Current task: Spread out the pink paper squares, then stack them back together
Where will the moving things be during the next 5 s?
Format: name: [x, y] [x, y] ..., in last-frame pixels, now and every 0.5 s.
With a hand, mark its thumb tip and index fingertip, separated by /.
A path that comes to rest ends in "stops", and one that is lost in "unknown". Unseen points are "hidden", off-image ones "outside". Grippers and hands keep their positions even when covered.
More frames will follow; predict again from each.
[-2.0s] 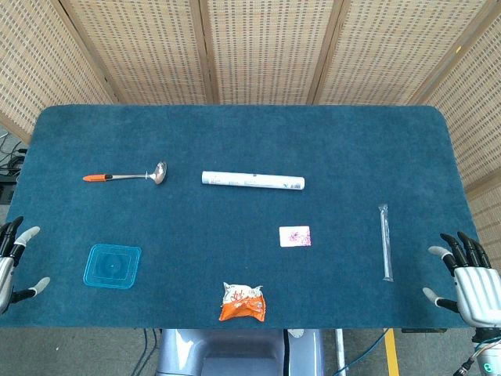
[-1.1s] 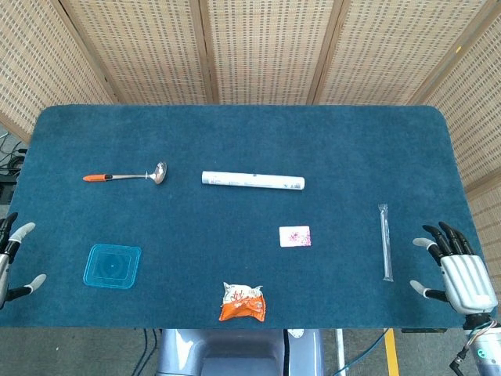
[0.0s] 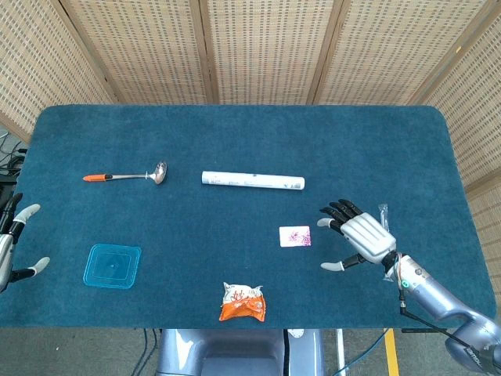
pink patterned paper square: [295, 237] [295, 237] [295, 237] [295, 237] [295, 237] [295, 237] [304, 234] [322, 230] [332, 227] stops
right robot hand: [322, 266]/[318, 223] [320, 268]/[311, 222] [320, 278]/[309, 234] [317, 282]/[304, 239] [312, 283]/[300, 242] [310, 281]/[297, 241] [319, 280]/[306, 239] [333, 275]/[322, 236] [343, 270]/[334, 230] [337, 271]/[328, 231] [321, 276]/[310, 236]

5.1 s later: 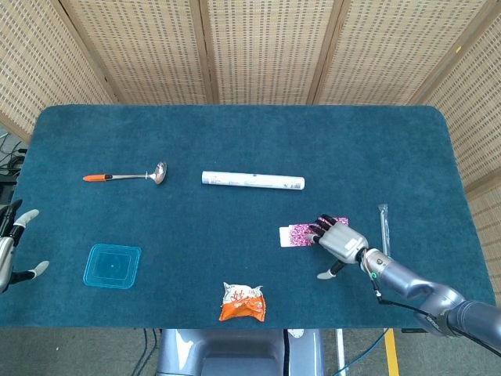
pink patterned paper square: [305, 235] [305, 235] [308, 239] [312, 249] [313, 255] [313, 255] [314, 256] [316, 258] stops
right robot hand: [318, 277]/[306, 237] [320, 275]/[309, 235] [324, 279]/[313, 239] [329, 289]/[317, 249] [330, 296]/[318, 255] [329, 294]/[316, 253] [333, 296]/[321, 256] [337, 292]/[326, 250] [341, 274]/[331, 230] [339, 254]/[340, 226] [335, 240]/[341, 223]

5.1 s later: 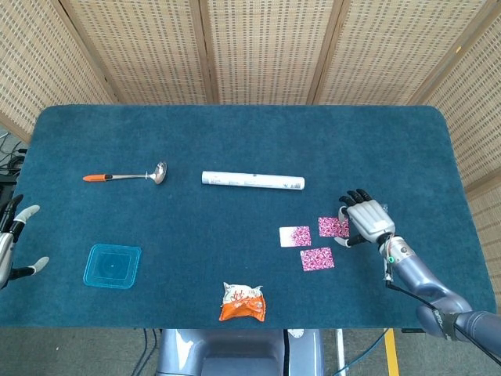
left robot hand: [48, 258]/[38, 207] [48, 259]/[40, 207] [47, 259]/[38, 208] [47, 260]/[36, 208] [47, 260]/[36, 208] [45, 260]/[35, 208] [43, 259]/[33, 208] [41, 260]/[31, 209] stops
right robot hand: [335, 238]/[341, 222] [336, 235]/[343, 219] [334, 234]/[341, 217] [334, 235]/[341, 216] [334, 237]/[340, 217] [327, 240]/[332, 219] [313, 242]/[317, 222] [305, 244]/[310, 223] [304, 245]/[309, 224] stops

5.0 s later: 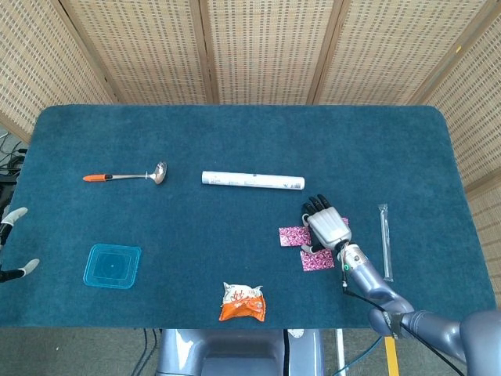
right robot hand: [302, 246]/[306, 226] [299, 247]/[303, 226] [298, 249]/[302, 227] [297, 249]/[301, 226] [295, 249]/[298, 225] stops

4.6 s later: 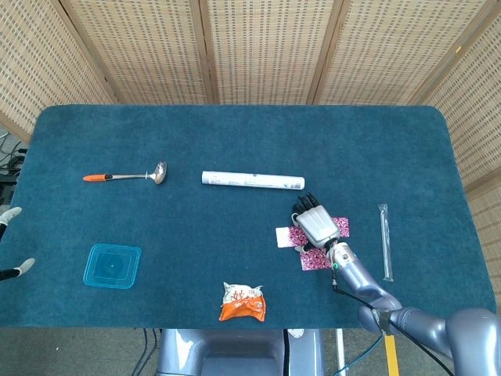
pink patterned paper square: [292, 237] [291, 236] [292, 236] [297, 230] [314, 223] [330, 224] [336, 226] stops
right robot hand: [295, 248]/[296, 226] [295, 247]/[296, 225] [295, 246]/[296, 225] [300, 240]/[302, 219] [318, 234]/[320, 212] [333, 235]/[337, 213] [339, 237]/[343, 216] [339, 234]/[340, 211] [331, 238]/[330, 217] [333, 255]/[332, 231] [330, 268]/[328, 245]

